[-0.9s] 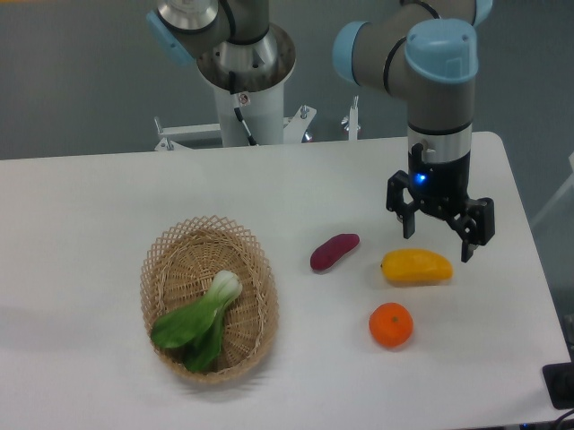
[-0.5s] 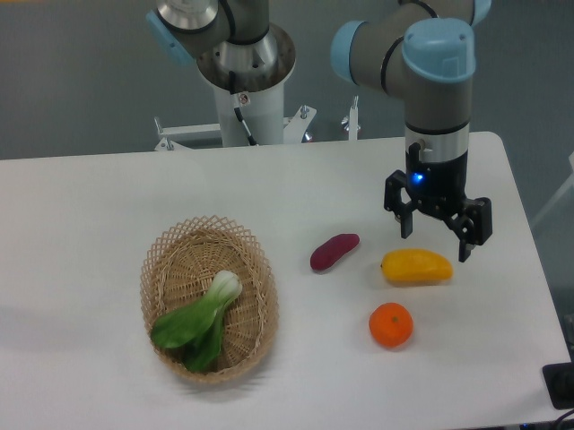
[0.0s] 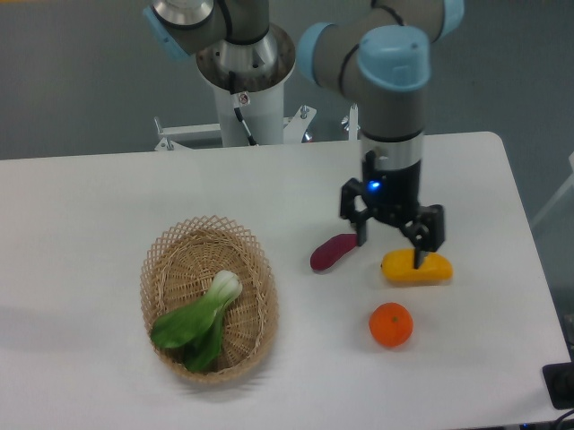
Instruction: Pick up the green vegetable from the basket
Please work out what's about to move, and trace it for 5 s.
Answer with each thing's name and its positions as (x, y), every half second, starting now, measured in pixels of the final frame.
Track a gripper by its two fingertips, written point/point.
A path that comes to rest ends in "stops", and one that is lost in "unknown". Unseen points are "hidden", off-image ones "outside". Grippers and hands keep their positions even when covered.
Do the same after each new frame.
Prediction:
green bok choy: (197, 322) (197, 322) (197, 322) (197, 322) (197, 322) (197, 322) (196, 323) (195, 323) (202, 330) (247, 340) (317, 330)
gripper: (414, 265)/(361, 243) (324, 283)/(273, 266) (264, 285)/(221, 261) (237, 292)/(199, 266) (241, 293)/(203, 267) (240, 295)/(203, 269) (239, 295)/(211, 276) (231, 293)/(220, 285) (232, 300)/(221, 292) (283, 306)/(269, 300) (350, 298)/(334, 291)

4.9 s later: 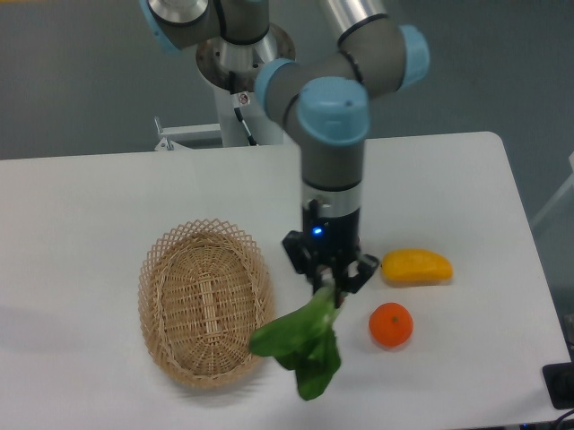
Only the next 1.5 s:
green bok choy: (303, 337) (366, 305) (389, 295) (404, 288)
gripper: (335, 305)/(319, 299) (396, 274)/(380, 268) (433, 260)/(418, 253) (436, 262)/(421, 254)

